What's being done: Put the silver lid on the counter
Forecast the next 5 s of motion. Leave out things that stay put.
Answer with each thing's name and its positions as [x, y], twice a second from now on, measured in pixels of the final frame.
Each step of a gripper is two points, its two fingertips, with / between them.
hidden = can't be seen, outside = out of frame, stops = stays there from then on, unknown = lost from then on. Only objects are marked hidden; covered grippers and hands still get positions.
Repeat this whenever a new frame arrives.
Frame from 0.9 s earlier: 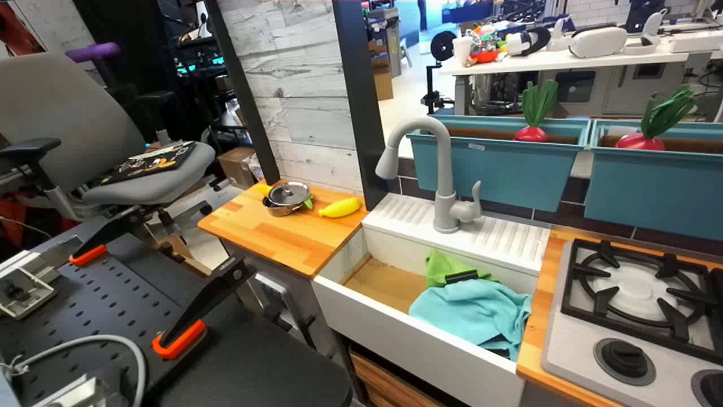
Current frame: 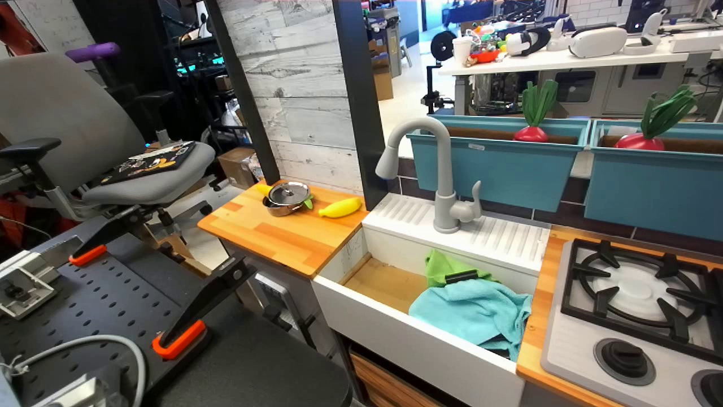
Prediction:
silver pot lid: [289, 193] [289, 193] [289, 193] [289, 193] [289, 193] [289, 193] [289, 193] [289, 193] [288, 193] [283, 191] [273, 184]
gripper: outside outside [145, 53]/[106, 52] [165, 65]/[126, 63] [215, 97]/[179, 91] [257, 152]/[223, 140] [286, 180]/[255, 167] [295, 192]/[266, 179] [295, 196]/[274, 187] [287, 191]/[286, 191] [275, 185]/[275, 184]

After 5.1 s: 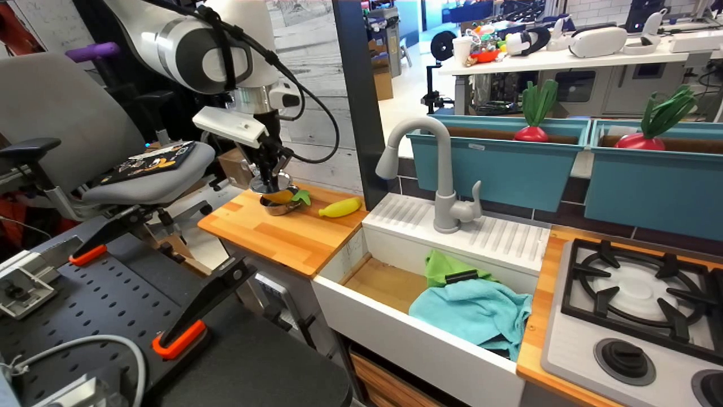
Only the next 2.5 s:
silver pot lid: [270, 182] [266, 182] [287, 210] [294, 237] [304, 241] [311, 240]
gripper: [270, 182]/[270, 182] [264, 181]/[264, 181] [286, 209]/[286, 208] [292, 239]/[292, 238] [303, 237]/[303, 237] [317, 238]/[301, 226]

